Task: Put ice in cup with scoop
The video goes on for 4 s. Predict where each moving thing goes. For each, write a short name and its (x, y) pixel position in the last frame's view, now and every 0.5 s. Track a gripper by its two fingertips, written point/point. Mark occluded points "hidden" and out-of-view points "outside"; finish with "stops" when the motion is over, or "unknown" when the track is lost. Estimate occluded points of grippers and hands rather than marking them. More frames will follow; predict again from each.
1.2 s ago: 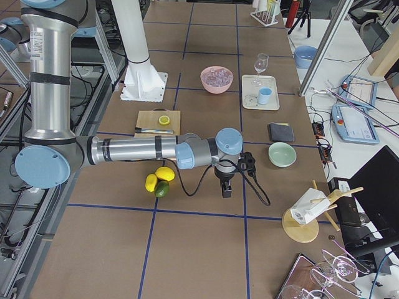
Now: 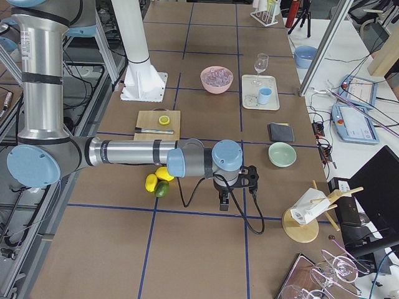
robot's right gripper: (223, 183)/(223, 205) (217, 186)/(216, 208) stops

